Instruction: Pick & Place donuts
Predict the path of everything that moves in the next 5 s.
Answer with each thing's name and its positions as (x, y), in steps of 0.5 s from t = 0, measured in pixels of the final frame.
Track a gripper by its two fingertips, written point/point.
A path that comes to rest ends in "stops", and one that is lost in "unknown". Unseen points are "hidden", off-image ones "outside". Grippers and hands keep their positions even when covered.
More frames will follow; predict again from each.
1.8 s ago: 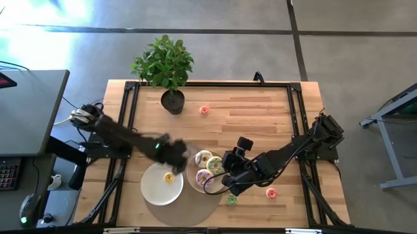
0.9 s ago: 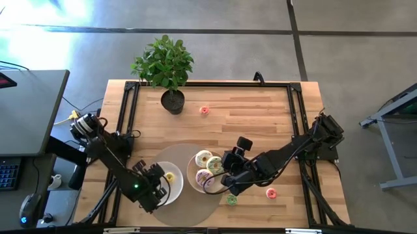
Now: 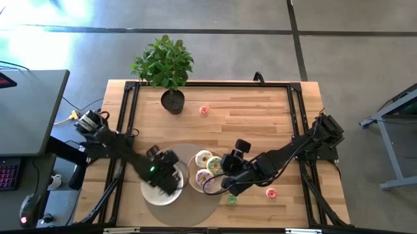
robot's left gripper: (170, 158)/(174, 163) (199, 122)/(202, 127) (205, 110)/(207, 115) (204, 111)/(207, 116) (205, 110)/(208, 114) (206, 113)/(206, 113) (195, 128)/(196, 128) (176, 171)/(176, 172) (171, 192)/(171, 192) (172, 187)/(173, 192) (172, 187)/(173, 193)
robot's right gripper: (222, 163)/(224, 156) (235, 188)/(236, 182) (251, 195)/(253, 188) (251, 197)/(254, 191) (251, 198)/(253, 192) (250, 198)/(253, 192) (249, 199)/(252, 192) (247, 197)/(249, 191) (244, 194)/(246, 188) (242, 190)/(243, 184) (253, 202)/(255, 195)

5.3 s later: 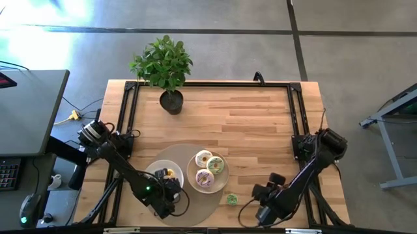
small red donut: hidden hidden hidden hidden hidden (235, 189) (194, 190) (170, 187) (165, 187) stops
robot's left gripper: (174, 188)/(175, 194) (174, 185)/(176, 191) (175, 185)/(176, 190) (175, 185)/(176, 191) (172, 185)/(173, 191) (160, 168)/(162, 174) (156, 163)/(158, 169) (155, 156)/(157, 163) stops
robot's right gripper: (264, 197)/(266, 191) (269, 201)/(272, 192) (267, 197)/(271, 192) (268, 198)/(272, 193) (270, 197)/(272, 193) (252, 194)/(252, 194) (194, 189)/(193, 189) (171, 190)/(171, 190) (165, 190)/(165, 189) (165, 190)/(165, 185) (167, 192)/(166, 185)

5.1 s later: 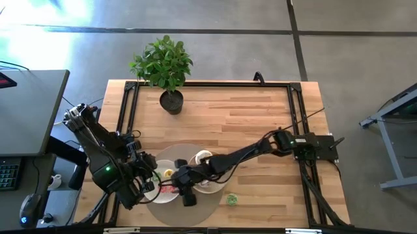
small green donut: (232, 200) (232, 200) hidden hidden hidden (170, 186) (173, 176) stops
robot's left gripper: (156, 157)/(158, 164) (156, 158)/(158, 164) (157, 160)/(159, 166) (157, 161)/(159, 167) (157, 161)/(159, 167) (158, 161)/(160, 167) (157, 160)/(159, 166) (156, 161)/(159, 167) (156, 156)/(159, 162) (153, 138)/(156, 144) (148, 126)/(150, 130)
robot's right gripper: (172, 193)/(171, 187) (226, 203)/(225, 197) (233, 204)/(234, 197) (235, 198)/(236, 194) (206, 205)/(206, 205) (170, 190)/(170, 190) (177, 174)/(177, 174) (179, 179)/(179, 175) (180, 173)/(180, 168) (220, 148)/(220, 140) (250, 153)/(248, 147)

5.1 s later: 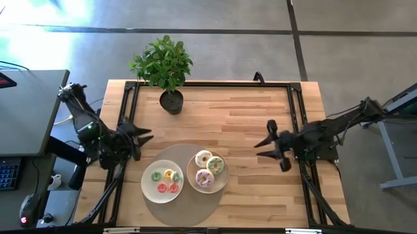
robot's left gripper: (151, 130)/(153, 135) (159, 145)/(159, 151) (162, 148)/(162, 153) (170, 139)/(170, 144) (167, 131)/(167, 136) (164, 132)/(164, 138) stops
robot's right gripper: (255, 154)/(253, 148) (274, 151)/(271, 145) (272, 155)/(269, 149) (270, 158)/(268, 152) (270, 160)/(268, 154) (269, 155)/(267, 149) (268, 152)/(266, 146) stops

